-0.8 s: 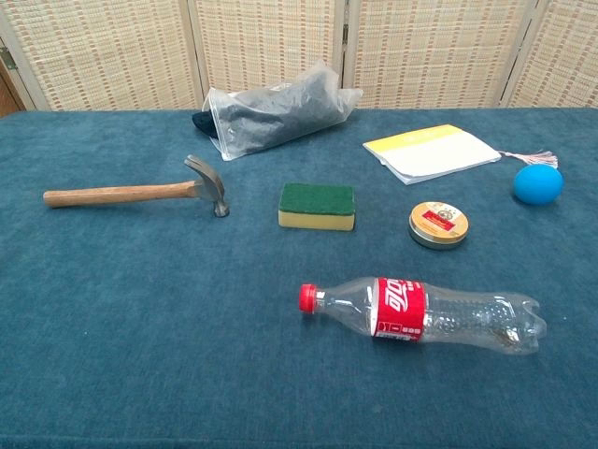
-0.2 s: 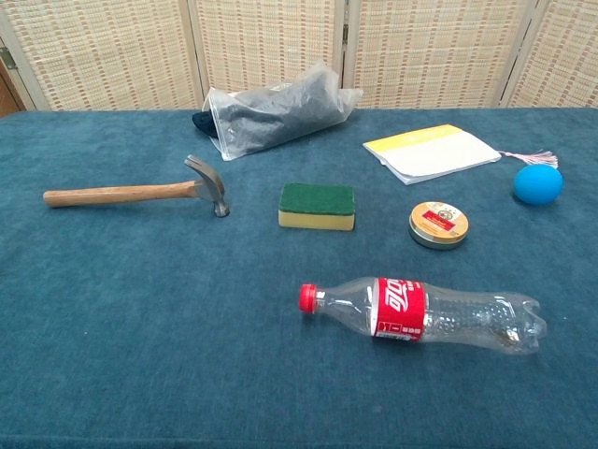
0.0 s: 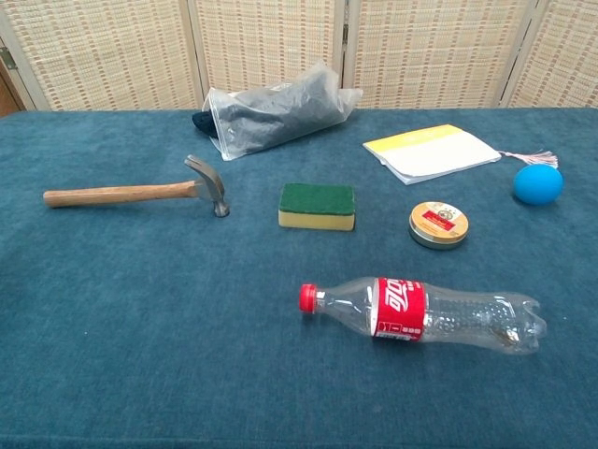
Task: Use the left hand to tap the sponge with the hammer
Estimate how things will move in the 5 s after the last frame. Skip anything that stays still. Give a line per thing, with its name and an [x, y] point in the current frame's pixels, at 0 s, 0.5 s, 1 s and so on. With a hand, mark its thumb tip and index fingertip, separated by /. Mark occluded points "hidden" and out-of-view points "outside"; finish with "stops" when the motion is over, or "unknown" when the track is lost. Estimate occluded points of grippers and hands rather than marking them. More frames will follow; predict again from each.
claw hammer with wooden handle: [147, 192] [147, 192] [147, 192] [147, 192] [147, 192] [146, 193] [162, 181] [186, 146] [226, 134] [237, 149] [233, 157]
white five-fingered robot hand: outside [80, 178]/[112, 119] [116, 196]/[141, 147] [146, 212]/[165, 176] [154, 208]/[166, 182] [158, 201]/[166, 182] [175, 190]/[181, 172] [199, 155]/[204, 135] [238, 145]/[246, 124] [255, 162]/[263, 147] [254, 170]/[262, 158]

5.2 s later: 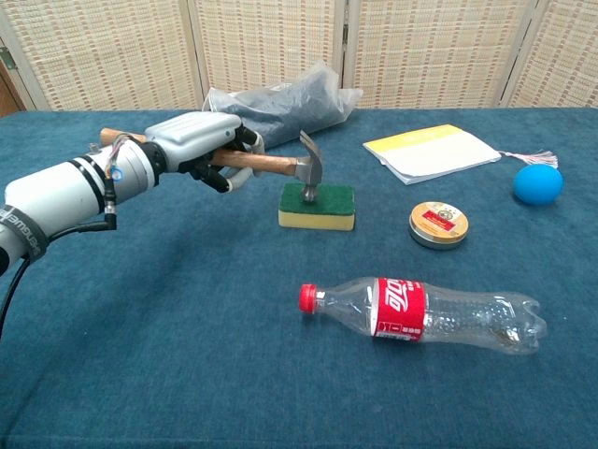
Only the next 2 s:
claw hammer with wooden handle: [229, 157] [224, 147] [215, 156] [182, 153] [159, 171]
white five-fingered robot hand: [250, 170]/[259, 157] [247, 158]/[255, 143] [238, 167]/[246, 152] [206, 163]/[216, 146] [182, 181]/[197, 166]

